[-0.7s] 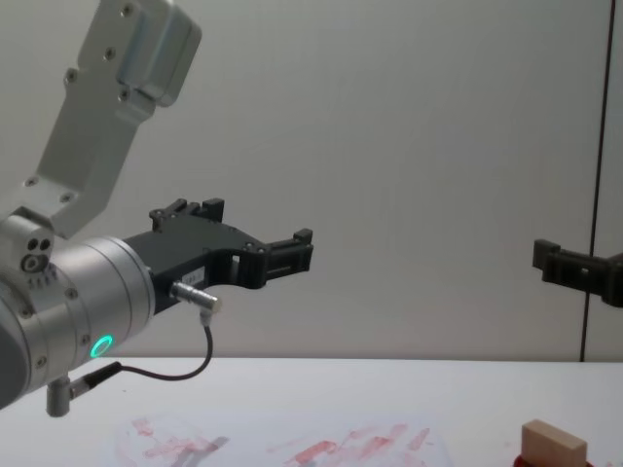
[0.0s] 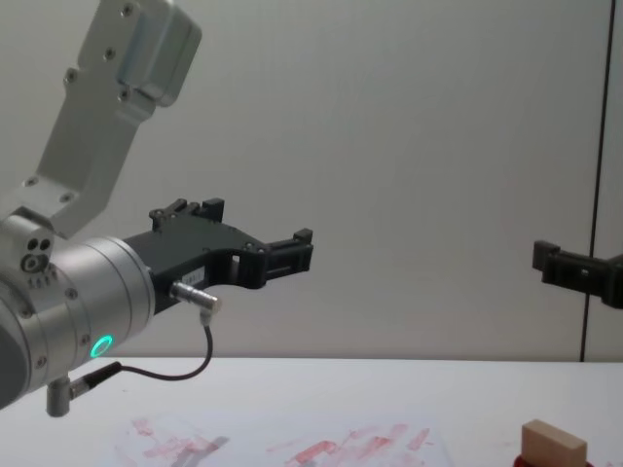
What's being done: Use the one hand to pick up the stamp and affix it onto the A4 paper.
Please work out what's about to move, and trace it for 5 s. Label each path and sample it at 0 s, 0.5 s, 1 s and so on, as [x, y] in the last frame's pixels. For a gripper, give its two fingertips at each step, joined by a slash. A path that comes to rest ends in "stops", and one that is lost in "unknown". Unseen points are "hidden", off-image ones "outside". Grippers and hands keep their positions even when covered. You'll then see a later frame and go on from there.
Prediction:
wooden block stamp: [554, 450] [554, 450] [554, 450] [554, 450] [554, 450] [545, 443] [523, 431] [463, 420] [427, 439] [421, 450] [415, 459]
robot's right gripper: [535, 255]/[620, 240] [533, 308]/[613, 287] [526, 379]/[598, 351] [514, 429]/[581, 397] [515, 458]/[566, 431] [526, 451]/[546, 440] [508, 429]/[523, 420] [443, 416]/[458, 407] [406, 440]/[420, 430] [398, 458]/[412, 447] [397, 463]/[411, 453]

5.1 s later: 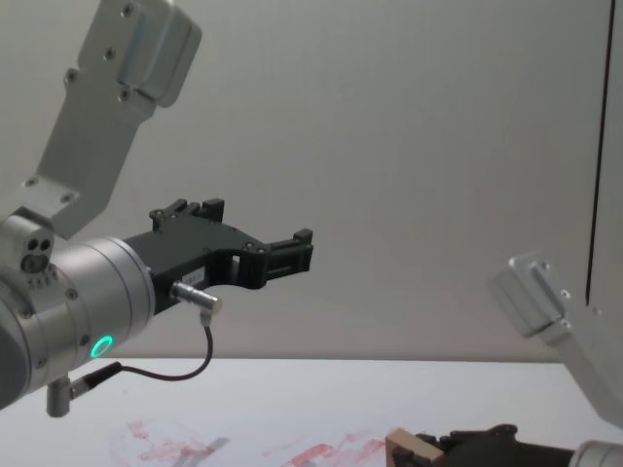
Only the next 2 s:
wooden block stamp: [414, 459] [453, 391] [518, 403] [537, 427] [552, 447]
robot's right gripper: [396, 461]/[411, 451] [431, 390]/[446, 382] [497, 401]/[512, 393] [529, 426]/[544, 418] [528, 444]/[551, 432]

